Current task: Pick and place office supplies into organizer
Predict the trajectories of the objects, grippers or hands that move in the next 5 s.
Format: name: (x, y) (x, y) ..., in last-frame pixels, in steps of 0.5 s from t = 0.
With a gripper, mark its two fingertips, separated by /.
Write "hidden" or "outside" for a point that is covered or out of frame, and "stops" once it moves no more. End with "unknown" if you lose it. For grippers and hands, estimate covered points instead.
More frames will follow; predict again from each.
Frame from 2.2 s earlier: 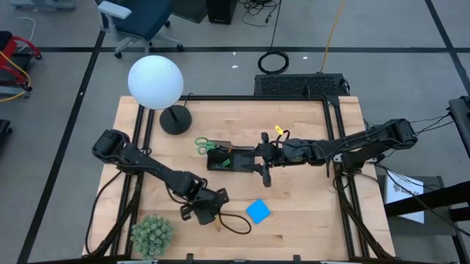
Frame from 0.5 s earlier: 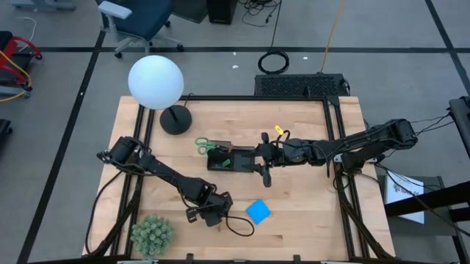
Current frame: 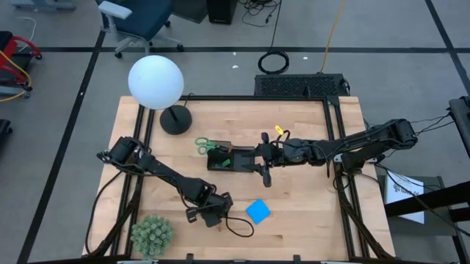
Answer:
yellow pencil: (216, 219) (216, 219) hidden hidden hidden hidden hidden hidden (239, 171) (218, 148) (217, 143)
robot's left gripper: (215, 213)/(213, 214) (214, 214)/(214, 214) (213, 213)/(213, 213) (211, 205)/(211, 205) (210, 201)/(210, 201) (211, 199)/(211, 199) (218, 186)/(218, 186) (229, 174)/(229, 174) (235, 169)/(235, 169) (218, 148)/(218, 148) (209, 133)/(209, 133)

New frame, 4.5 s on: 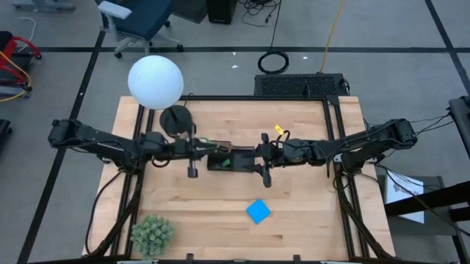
yellow pencil: (218, 148) (217, 143) (215, 138) (219, 135) (222, 138) (223, 139) (224, 141) (226, 143) (228, 146) (231, 150) (231, 150)
robot's left gripper: (218, 148)/(218, 148) (209, 133)/(209, 133) (215, 137)/(215, 137) (219, 134)/(219, 134) (223, 138)/(223, 138) (223, 139)/(223, 139) (225, 141)/(225, 141) (225, 144)/(225, 145) (225, 144)/(226, 146) (225, 141)/(225, 148) (223, 144)/(222, 152)

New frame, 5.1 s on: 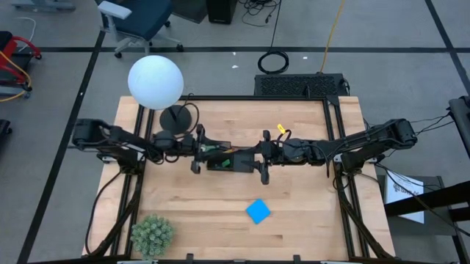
robot's left gripper: (222, 145)/(221, 153) (210, 147)/(210, 156) (205, 149)/(205, 158) (201, 146)/(202, 156) (190, 133)/(193, 142) stops
robot's right gripper: (241, 160)/(241, 151) (241, 160)/(241, 152) (243, 179)/(242, 170) (248, 184)/(246, 175) (257, 190)/(254, 181) (265, 206)/(262, 198) (265, 209)/(262, 201) (265, 215)/(259, 201) (264, 217)/(256, 201) (266, 216)/(257, 201) (264, 215)/(258, 204)

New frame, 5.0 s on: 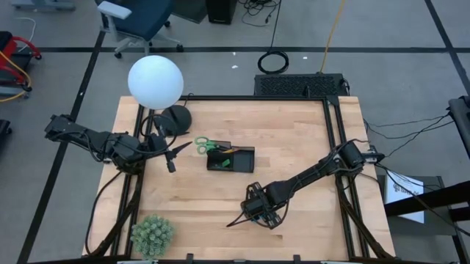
blue sticky note pad: hidden hidden hidden hidden (239, 171) (242, 156) (243, 153) stops
robot's right gripper: (264, 215)/(258, 204) (260, 210)/(260, 209) (255, 203)/(255, 202) (248, 188)/(248, 187) (242, 176)/(242, 175) (246, 161)/(246, 160) (245, 155)/(245, 154) (245, 157)/(246, 153) (245, 160)/(247, 150) stops

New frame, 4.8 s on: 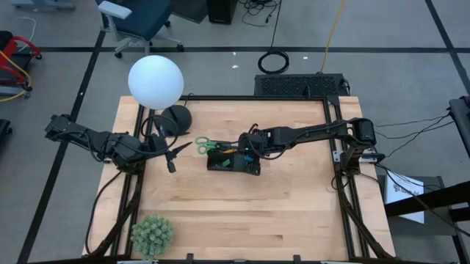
robot's right gripper: (245, 162)/(248, 148) (245, 165)/(248, 153) (249, 165)/(252, 155) (247, 162)/(247, 160) (244, 161)/(244, 161) (236, 164)/(236, 164) (239, 161)/(239, 161) (246, 158)/(246, 158) (247, 159)/(249, 155) (250, 158)/(255, 149) (250, 149)/(254, 140)

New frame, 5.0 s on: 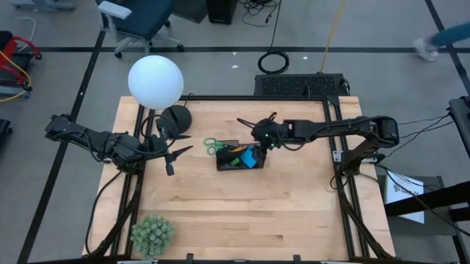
robot's left gripper: (191, 137)/(193, 146) (191, 136)/(193, 146) (191, 142)/(193, 151) (191, 151)/(191, 161) (195, 141)/(196, 150) (199, 138)/(201, 147) (189, 132)/(191, 140) (174, 132)/(175, 141) (168, 134)/(169, 143) stops
robot's right gripper: (250, 149)/(254, 140) (238, 143)/(242, 135) (238, 153)/(241, 144) (250, 150)/(252, 139) (270, 156)/(268, 144) (282, 158)/(279, 146) (289, 161)/(285, 148) (302, 160)/(298, 146) (323, 156)/(318, 142) (329, 156)/(324, 142) (327, 154)/(322, 141)

